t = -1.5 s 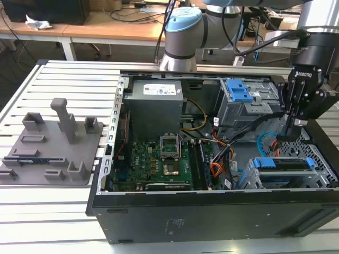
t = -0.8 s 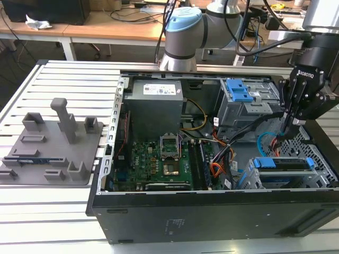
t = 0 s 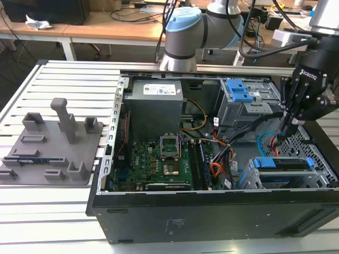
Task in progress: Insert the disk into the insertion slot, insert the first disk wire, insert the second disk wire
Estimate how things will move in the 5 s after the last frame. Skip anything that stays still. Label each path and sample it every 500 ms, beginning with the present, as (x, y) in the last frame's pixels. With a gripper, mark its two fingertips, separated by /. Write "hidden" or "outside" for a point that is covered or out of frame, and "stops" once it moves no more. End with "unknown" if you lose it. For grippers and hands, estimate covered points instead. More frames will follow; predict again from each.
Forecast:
red and black disk power wire: (275, 144) (277, 145) (278, 146) (280, 147) (280, 147) (280, 147) (279, 147) (281, 147) stops
gripper: (285, 129)/(287, 131) (288, 135)/(290, 137) (291, 140)/(293, 142) (293, 141)/(295, 143) (293, 142)/(295, 144) (292, 142)/(294, 144) (290, 139)/(291, 142) (293, 141)/(294, 144) (294, 143)/(296, 146) (297, 149)/(299, 151) (294, 147)/(296, 149)

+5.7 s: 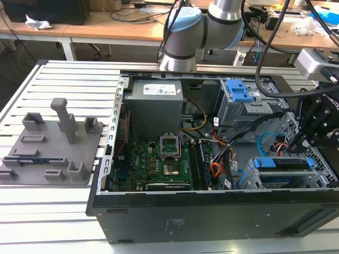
gripper: (294, 146)/(295, 148) (297, 150)/(299, 153) (297, 151)/(299, 154) (297, 151)/(298, 154) (297, 151)/(298, 154) (297, 152)/(298, 155) (296, 153)/(298, 156) (295, 154)/(297, 157) (295, 155)/(296, 158) (293, 151)/(298, 161) (297, 137)/(310, 160)

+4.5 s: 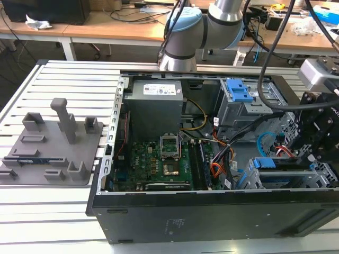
gripper: (293, 151)/(298, 161) (297, 137)/(310, 160) (297, 137)/(310, 160) (297, 138)/(310, 160) (297, 138)/(310, 160) (298, 138)/(312, 159) (299, 137)/(314, 158) (298, 136)/(314, 155) (295, 132)/(311, 148) (284, 131)/(299, 147) (281, 125)/(297, 139)

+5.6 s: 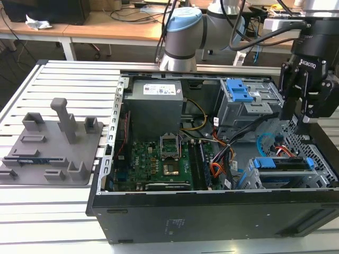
gripper: (284, 119)/(298, 132) (285, 121)/(300, 134) (284, 126)/(300, 137) (280, 128)/(297, 139) (281, 129)/(301, 140) (277, 130)/(297, 142) (278, 134)/(292, 142) (276, 135)/(290, 143) (274, 135)/(288, 142) (275, 136)/(285, 142) (275, 136)/(285, 142)

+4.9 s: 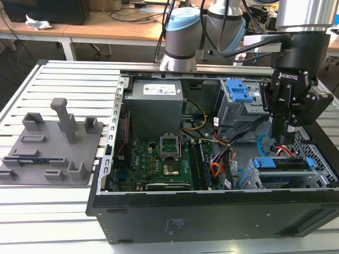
gripper: (275, 136)/(285, 142) (275, 135)/(285, 141) (274, 136)/(284, 142) (273, 136)/(283, 142) (276, 138)/(280, 141) (276, 138)/(280, 141) (277, 139)/(279, 140) (277, 139)/(280, 140) (276, 139)/(278, 140) (271, 138)/(273, 139) (266, 133)/(268, 134)

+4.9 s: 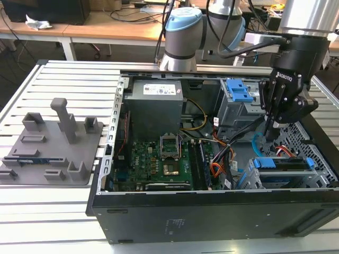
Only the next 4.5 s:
gripper: (267, 134)/(269, 136) (264, 129)/(265, 131) (267, 130)/(268, 131) (266, 128)/(267, 130) (263, 123)/(264, 125) (265, 125)/(266, 126) (267, 129)/(269, 131) (269, 131)/(270, 133) (268, 131)/(272, 138) (273, 131)/(278, 138)

